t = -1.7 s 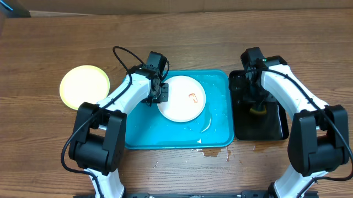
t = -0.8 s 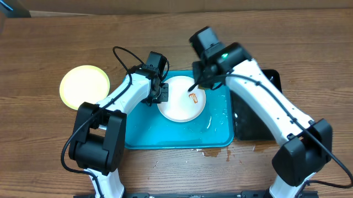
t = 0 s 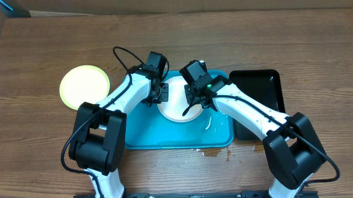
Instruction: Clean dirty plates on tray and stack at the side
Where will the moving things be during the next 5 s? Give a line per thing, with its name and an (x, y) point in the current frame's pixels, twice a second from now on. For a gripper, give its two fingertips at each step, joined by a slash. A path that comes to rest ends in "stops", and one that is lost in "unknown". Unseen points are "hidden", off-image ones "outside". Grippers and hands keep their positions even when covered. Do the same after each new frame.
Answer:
white plate: (181, 99) (181, 99) (181, 100) (182, 100) (182, 100) (182, 100) (183, 100) (183, 100) (183, 100) (181, 103) (184, 81)
green and yellow sponge: (196, 101) (196, 104) (196, 105) (197, 104) (208, 97) (221, 89) (253, 91) (258, 102) (260, 100) stops
robot's left gripper: (158, 98)/(158, 98) (158, 99)/(159, 99) (158, 99)/(159, 99) (158, 99)/(159, 99) (158, 99)/(159, 99) (157, 99)/(160, 99) (156, 99)/(161, 99) (155, 99)/(162, 99) (154, 100)/(163, 100) (156, 103)/(156, 103) (151, 77)/(151, 77)
robot's right gripper: (198, 91)/(198, 91) (197, 99)/(202, 98) (201, 99)/(201, 99) (199, 99)/(199, 99) (188, 103)/(188, 103) (194, 86)/(194, 86) (255, 91)/(255, 91) (256, 96)/(268, 101) (272, 72)/(296, 84) (278, 72)/(302, 86) (278, 72)/(302, 86)

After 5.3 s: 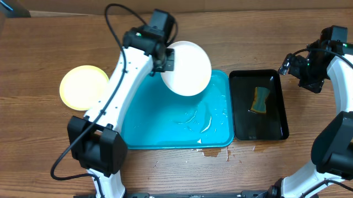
white plate: (186, 68) (225, 71) (252, 76) (258, 73) (255, 68) (254, 71) (214, 72) (150, 72) (85, 73) (72, 77) (79, 83)
robot's left gripper: (162, 65)/(162, 65) (205, 62)/(205, 62) (229, 67)/(229, 67) (239, 67)/(239, 67) (240, 63)/(240, 63) (240, 65)/(240, 65) (205, 61)/(205, 61) (118, 63)/(119, 63) (55, 85)/(55, 85) (51, 92)/(51, 92) (47, 104)/(63, 84)

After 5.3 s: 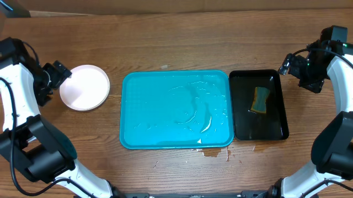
robot's left gripper: (55, 96)/(73, 76) (67, 88)/(87, 70) stops
robot's right gripper: (278, 72)/(302, 86) (278, 72)/(302, 86) (278, 72)/(302, 86) (275, 67)/(299, 79) (279, 64)/(314, 68) (307, 118)/(351, 114) (304, 132)/(349, 121) (278, 116)/(317, 104) (264, 109)/(295, 102) (260, 111)/(289, 111) (260, 112)/(290, 110)

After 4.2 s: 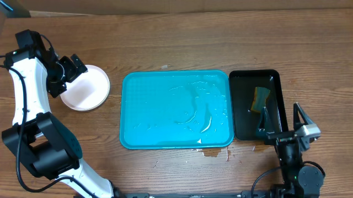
robot's left gripper: (68, 88)/(87, 70) (68, 88)/(87, 70) (68, 88)/(87, 70) (68, 88)/(87, 70) (68, 88)/(87, 70) (69, 74)/(92, 57) (52, 70)/(85, 56) (87, 93)/(117, 87) (70, 95)/(104, 98) (82, 109)/(109, 107) (95, 120)/(119, 113)
robot's right gripper: (264, 108)/(294, 104) (260, 111)/(289, 111) stops

